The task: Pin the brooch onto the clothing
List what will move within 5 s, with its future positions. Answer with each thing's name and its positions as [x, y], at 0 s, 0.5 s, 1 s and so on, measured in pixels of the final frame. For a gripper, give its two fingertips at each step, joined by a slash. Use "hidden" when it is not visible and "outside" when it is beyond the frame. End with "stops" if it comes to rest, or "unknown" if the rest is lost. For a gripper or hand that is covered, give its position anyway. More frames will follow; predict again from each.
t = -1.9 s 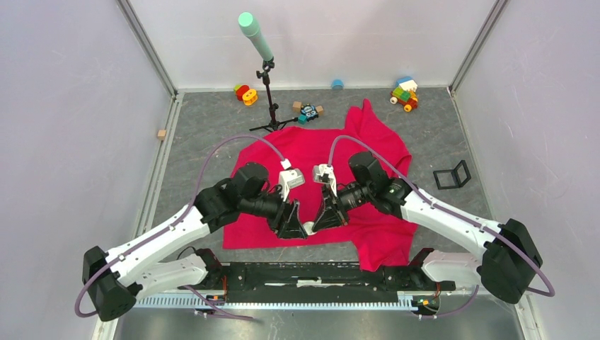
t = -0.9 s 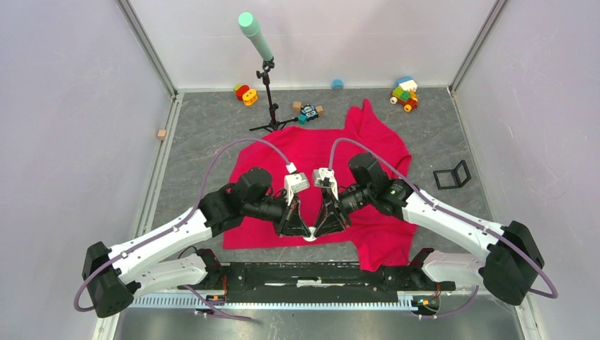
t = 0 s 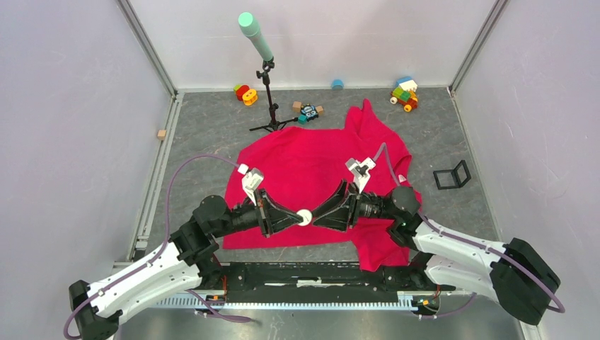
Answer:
white round brooch: [305, 217] [305, 218] [305, 220] [304, 223] [303, 222] [307, 213] [320, 199] [324, 195] [330, 194] [337, 198] [342, 200]
robot's left gripper: [303, 217]/[303, 217] [304, 218]/[304, 218] [305, 220]/[305, 220] [304, 225]/[304, 225] [303, 222]/[303, 222] [305, 213]/[305, 213] [321, 196]/[321, 196] [325, 192]/[325, 192] [332, 192]/[332, 192] [343, 194]/[343, 194] [345, 199]/[345, 199]
robot's right gripper: [312, 221]/[311, 213] [309, 220]/[308, 217] [306, 220]/[306, 220] [304, 225]/[304, 225] [305, 223]/[305, 220] [317, 201]/[326, 190] [357, 193]/[371, 189] [355, 198]/[362, 196] [358, 196]/[358, 196] [359, 200]/[359, 200] [353, 199]/[353, 199]

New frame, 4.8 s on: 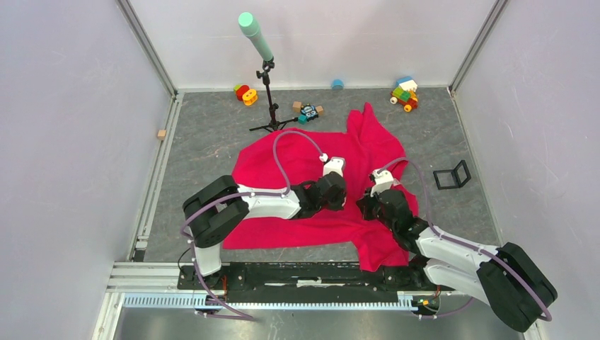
robot's right gripper: [357, 201]/[357, 201] [349, 201]/[349, 201] [346, 205]/[346, 205] [345, 206]/[357, 199] [353, 208]/[366, 201] [351, 213]/[361, 207] [351, 213]/[358, 209] [354, 209]/[354, 209] [353, 212]/[353, 212] stops

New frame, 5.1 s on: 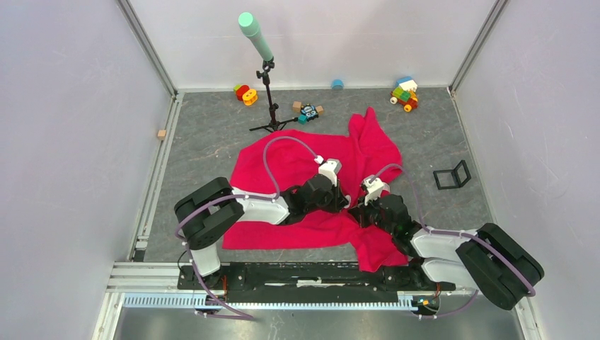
robot's right gripper: [349, 209]/[349, 209] [352, 211]/[352, 211] [354, 211]/[354, 211] [354, 211]/[354, 211] [352, 213]/[352, 213] [351, 212]/[351, 212] [349, 212]/[349, 212] [352, 208]/[352, 208] [350, 213]/[361, 207] [349, 210]/[361, 204] [352, 205]/[358, 203]

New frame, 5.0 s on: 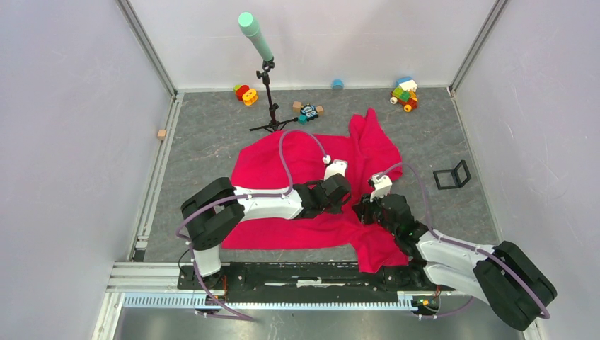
red shirt: [319, 193] [320, 193] [320, 193] [320, 193] [319, 193] [318, 193] [317, 194] [317, 194] [316, 196] [316, 198] [313, 206]
robot's right gripper: [353, 205]/[357, 204] [351, 204]/[351, 204] [351, 204]/[351, 204] [348, 209]/[348, 209] [346, 211]/[346, 211] [343, 212]/[343, 212] [341, 213]/[341, 213] [340, 214]/[340, 214] [339, 219]/[339, 219] [338, 221]/[339, 219] [334, 221]/[343, 203]

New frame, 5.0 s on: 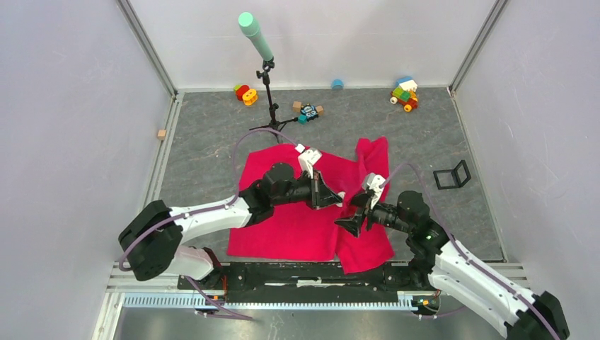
white round brooch: [340, 198] [322, 199] [317, 205] [316, 204] [314, 208] [312, 212] stops
red shirt: [312, 207] [308, 212] [304, 214] [302, 215] [299, 218] stops
robot's left gripper: [341, 199]/[341, 199] [322, 200]/[322, 200] [318, 206]/[318, 206] [316, 203]/[316, 203] [312, 210]/[312, 210] [311, 213]/[311, 213] stops
robot's right gripper: [334, 220]/[343, 201] [338, 213]/[348, 188] [329, 217]/[333, 195] [325, 215]/[325, 215] [325, 226]/[328, 200] [317, 224]/[317, 213] [315, 220]/[314, 213] [314, 217]/[314, 215] [311, 219]/[312, 218] [311, 221]/[311, 221] [312, 215]/[313, 215]

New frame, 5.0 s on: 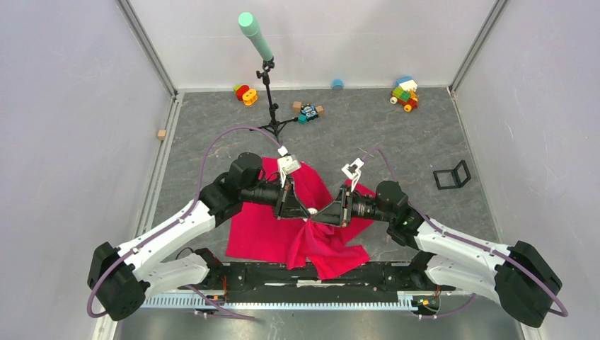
white round brooch: [310, 213] [312, 211] [312, 209] [313, 207] [316, 201] [322, 193] [322, 193] [322, 193] [322, 193] [320, 193] [300, 188]
red shirt: [297, 221] [298, 220] [298, 220] [298, 220] [299, 220] [301, 219] [301, 219] [301, 219] [300, 219] [300, 213] [306, 178]
robot's left gripper: [311, 216]/[311, 216] [313, 214]/[313, 214] [313, 213]/[313, 213] [314, 209]/[314, 209] [313, 206]/[316, 212] [292, 180]/[309, 190] [252, 175]/[276, 169] [247, 167]/[271, 163] [251, 168]/[274, 165] [262, 162]/[262, 162] [223, 121]/[223, 121]
robot's right gripper: [312, 215]/[313, 215] [315, 212]/[315, 212] [315, 211]/[316, 211] [317, 207]/[317, 207] [322, 198]/[326, 197] [345, 170]/[368, 168] [366, 191]/[391, 191] [374, 201]/[395, 203] [370, 200]/[383, 201] [379, 193]/[379, 193] [404, 109]/[404, 109]

